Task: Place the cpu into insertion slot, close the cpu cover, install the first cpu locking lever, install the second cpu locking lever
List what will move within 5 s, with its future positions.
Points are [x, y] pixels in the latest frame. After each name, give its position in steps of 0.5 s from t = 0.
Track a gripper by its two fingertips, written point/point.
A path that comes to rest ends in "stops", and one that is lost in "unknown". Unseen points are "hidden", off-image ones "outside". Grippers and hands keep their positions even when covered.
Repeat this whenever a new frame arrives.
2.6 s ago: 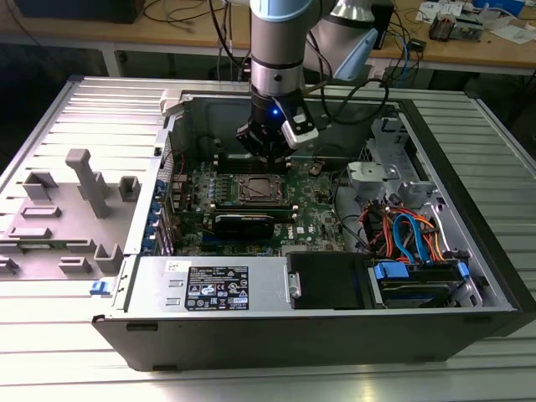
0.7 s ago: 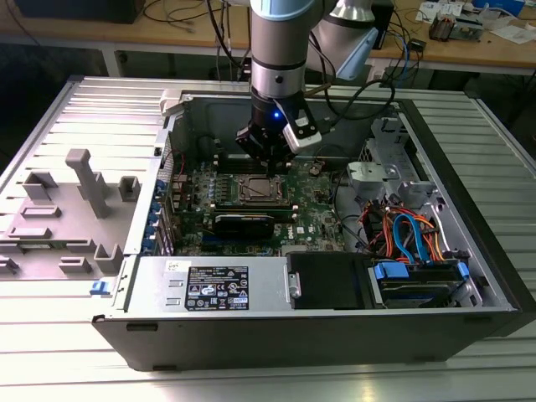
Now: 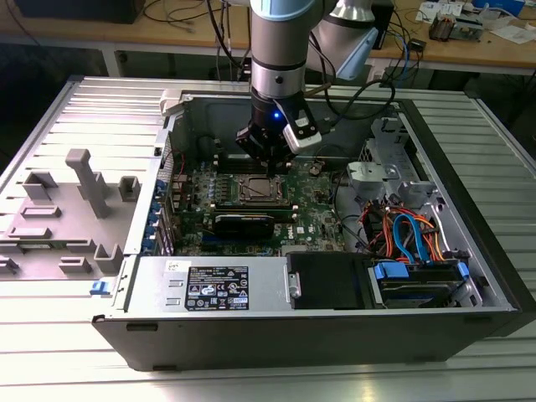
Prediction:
gripper: [271, 175]/[271, 175] [271, 175]/[271, 175] [271, 174]/[271, 174] [271, 174]/[271, 174] [271, 171]/[271, 171] [268, 176]/[268, 176] [267, 185]/[267, 185] [264, 187]/[264, 187] [260, 191]/[260, 191] [254, 194]/[254, 194] [253, 197]/[252, 197]

